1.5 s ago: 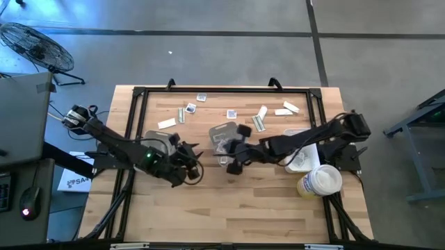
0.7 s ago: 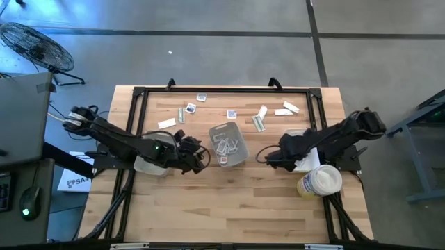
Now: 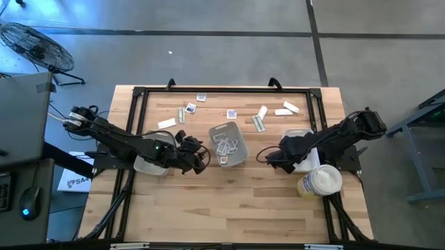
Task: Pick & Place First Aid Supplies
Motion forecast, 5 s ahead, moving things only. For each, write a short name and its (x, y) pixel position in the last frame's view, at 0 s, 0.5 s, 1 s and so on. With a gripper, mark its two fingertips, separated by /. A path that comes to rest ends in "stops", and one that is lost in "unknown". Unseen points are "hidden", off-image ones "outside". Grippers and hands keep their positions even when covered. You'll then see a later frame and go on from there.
gray plastic bin of square packets: (228, 144) (228, 144) (228, 144) (228, 144) (230, 149) (232, 155) stops
robot's right gripper: (302, 153)/(303, 152) (284, 143)/(286, 140) (233, 165)/(233, 161) (233, 165)/(232, 158) (239, 171)/(238, 164) (241, 182)/(240, 176) (239, 148)/(239, 141) (254, 116)/(258, 113) (257, 117)/(261, 114) (254, 118)/(258, 115) (255, 116)/(257, 115)

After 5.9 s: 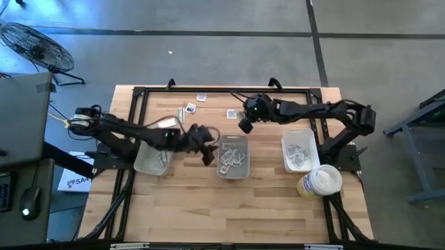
wide striped bandage packet: (241, 116) (235, 116) (230, 117) (225, 117) (219, 117) (213, 116) (197, 122) hidden hidden hidden (161, 149)
robot's left gripper: (215, 139)/(219, 146) (220, 118)/(224, 124) (227, 116)/(230, 122) (226, 121)/(228, 127) (227, 115)/(229, 120) (223, 119)/(223, 119) (201, 126)/(201, 126) (160, 144)/(161, 144) (159, 154)/(159, 154) (155, 150)/(158, 153) (178, 124)/(181, 129)
robot's right gripper: (244, 113)/(244, 113) (232, 111)/(232, 111) (227, 111)/(227, 111) (227, 111)/(227, 111) (225, 110)/(225, 110) (224, 112)/(225, 111) (232, 114)/(236, 108) (234, 114)/(237, 108) (238, 114)/(241, 108) (245, 117)/(248, 112) (249, 115)/(252, 111)

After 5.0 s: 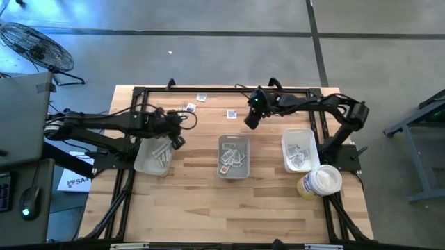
narrow white bandage packet: hidden hidden hidden hidden hidden (222, 139) (222, 139) (212, 139) (187, 139) (167, 142) hidden
robot's left gripper: (178, 124)/(181, 129) (184, 126)/(186, 131) (184, 126)/(187, 131) (193, 126)/(195, 130) (204, 124)/(206, 129) (219, 126)/(220, 137) (222, 138)/(222, 144) (215, 142)/(215, 142) (188, 138)/(188, 138) (163, 146)/(163, 146) (164, 153)/(164, 153)
robot's right gripper: (249, 115)/(252, 111) (253, 120)/(256, 116) (255, 122)/(258, 119) (256, 120)/(256, 120) (237, 118)/(237, 118) (225, 142)/(225, 142) (224, 143)/(224, 143) (222, 139)/(221, 136) (221, 133)/(221, 126) stops

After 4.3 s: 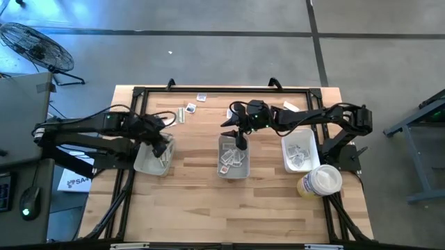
narrow white bandage packet: (167, 142) hidden hidden (159, 156) stops
robot's left gripper: (170, 141)/(170, 141) (164, 153)/(164, 153) (163, 150)/(164, 151) (166, 134)/(168, 137) (184, 122)/(186, 125) (184, 120)/(186, 123) (183, 119)/(185, 122) (182, 119)/(185, 124) (182, 120)/(185, 123) (183, 120)/(183, 120) (175, 124)/(175, 124)

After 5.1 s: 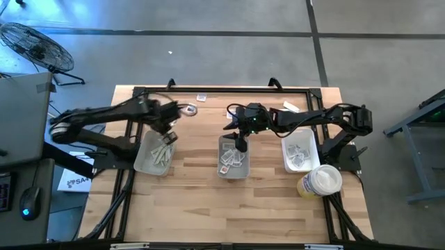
wide white bandage packet: (167, 124) (167, 124) (167, 124) hidden (167, 124) (167, 124) (167, 124) (168, 124) (174, 122) (176, 136) (173, 145)
robot's left gripper: (169, 128)/(169, 128) (156, 151)/(156, 151) (156, 151)/(158, 154) (175, 119)/(178, 122) (174, 108)/(178, 111) (173, 117)/(177, 119) (173, 121)/(178, 123) (173, 124)/(175, 124) (180, 123)/(180, 123) (198, 133)/(198, 133) (169, 160)/(169, 160)

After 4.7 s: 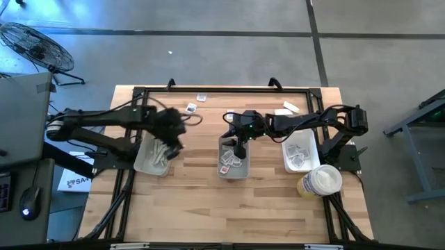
wide white bandage packet: (177, 143) (171, 146) (166, 149) (161, 152) stops
robot's left gripper: (184, 147)/(184, 147) (167, 160)/(167, 160) (166, 159)/(166, 159) (165, 149)/(165, 149) (164, 142)/(166, 143) (167, 129)/(170, 132) (181, 118)/(184, 120) (197, 113)/(199, 117) (192, 106)/(196, 110) (192, 108)/(196, 112) (194, 110)/(194, 110)

